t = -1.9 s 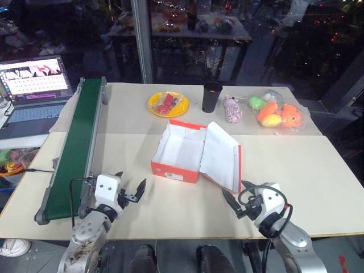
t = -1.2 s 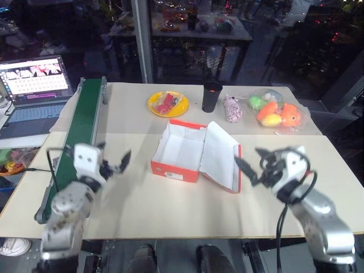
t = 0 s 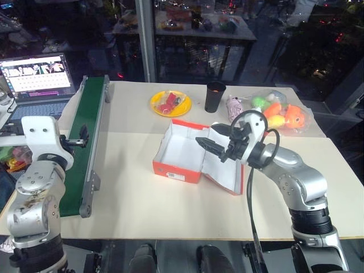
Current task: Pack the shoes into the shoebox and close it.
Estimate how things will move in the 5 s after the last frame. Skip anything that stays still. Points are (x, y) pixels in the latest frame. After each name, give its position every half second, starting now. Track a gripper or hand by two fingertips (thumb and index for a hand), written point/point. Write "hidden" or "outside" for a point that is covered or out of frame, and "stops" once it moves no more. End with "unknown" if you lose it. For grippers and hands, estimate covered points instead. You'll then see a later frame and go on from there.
brown shoe with pink laces: hidden (86, 65) (85, 82) (84, 99) (84, 115) (81, 130) (99, 126) (162, 112) (191, 107) (195, 104) (196, 111)
left gripper: (48, 123)/(85, 125) (50, 128)/(87, 130) (49, 125)/(84, 127) (48, 121)/(81, 123) (48, 118)/(78, 120) (65, 126)/(87, 129) (85, 122)/(103, 126) (154, 109)/(164, 112) (186, 105)/(193, 108) (187, 103)/(194, 105) (164, 111)/(176, 110)
right gripper: (196, 138)/(211, 126) (197, 140)/(212, 129) (192, 143)/(206, 131) (187, 146)/(201, 133) (183, 148)/(196, 135) (183, 148)/(197, 135) (184, 142)/(198, 130) (189, 114)/(199, 108) (195, 105)/(202, 102) (198, 102)/(204, 102) (199, 107)/(204, 108)

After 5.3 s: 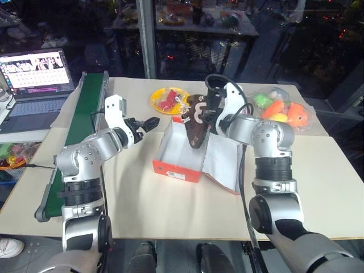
red shoebox with hinged lid: (196, 155) (198, 155) (203, 157) (208, 158) (212, 159) (210, 159) stops
brown shoe with pink laces: (197, 121) (199, 139) (201, 149) (204, 154) (206, 155) (205, 155) stops
brown shoe with pink laces: hidden hidden hidden hidden hidden hidden hidden hidden (91, 82) (89, 98) (85, 115)
left gripper: (142, 121)/(160, 118) (144, 127)/(162, 124) (148, 130)/(165, 128) (148, 131)/(165, 129) (147, 131)/(164, 129) (131, 131)/(150, 130) (86, 120)/(114, 120) (55, 121)/(87, 120) (48, 130)/(79, 130) (56, 129)/(86, 129) (67, 127)/(94, 128)
right gripper: (198, 115)/(203, 114) (201, 133)/(204, 129) (202, 144)/(206, 136) (202, 149)/(206, 140) (200, 149)/(205, 140) (188, 132)/(202, 125) (176, 124)/(192, 115) (166, 127)/(181, 114) (164, 131)/(179, 117) (171, 134)/(187, 122) (172, 135)/(188, 123)
human hand: outside outside outside outside outside outside (8, 50)/(22, 46) (27, 55)/(42, 45) (45, 60)/(63, 45) outside outside

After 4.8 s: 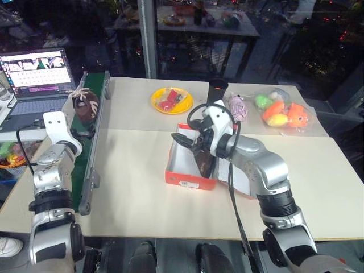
brown shoe with pink laces: (86, 107) (83, 125) (110, 88) (187, 80) (199, 84) (208, 93) (204, 120) (199, 147) (197, 163) (196, 163) (192, 162)
left gripper: (64, 125)/(93, 125) (71, 131)/(96, 133) (98, 97)/(121, 97) (180, 92)/(195, 94) (179, 92)/(197, 97) (162, 88)/(183, 94) (151, 93)/(173, 97) (139, 97)/(162, 100) (135, 100)/(158, 103) (146, 103)/(166, 111) (150, 115)/(167, 129)
right gripper: (171, 134)/(187, 122) (173, 135)/(189, 123) (169, 107)/(187, 105) (194, 73)/(194, 86) (205, 75)/(207, 86) (214, 84)/(217, 92) (205, 115)/(209, 116) (196, 145)/(201, 140) (189, 156)/(198, 144) (188, 134)/(199, 127) (197, 143)/(203, 137)

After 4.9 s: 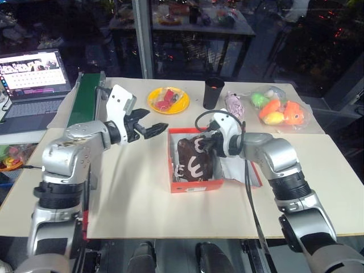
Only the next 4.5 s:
red shoebox with hinged lid: (215, 159) (215, 159) (215, 159) (215, 159) (215, 159) (217, 157) (222, 153) (202, 159) stops
left gripper: (150, 111)/(168, 125) (151, 128)/(164, 148) (151, 133)/(164, 153) (154, 138)/(166, 159) (168, 139)/(172, 162) (168, 136)/(171, 159) (166, 135)/(170, 159) (163, 140)/(168, 163) (158, 145)/(165, 167) (160, 147)/(170, 169)
right gripper: (198, 143)/(204, 136) (193, 146)/(197, 140) (191, 155)/(195, 148) (200, 130)/(209, 126) (235, 195)/(250, 192) (244, 189)/(257, 179) (247, 169)/(261, 163) (201, 152)/(213, 149) (182, 157)/(191, 150) (203, 151)/(216, 139)

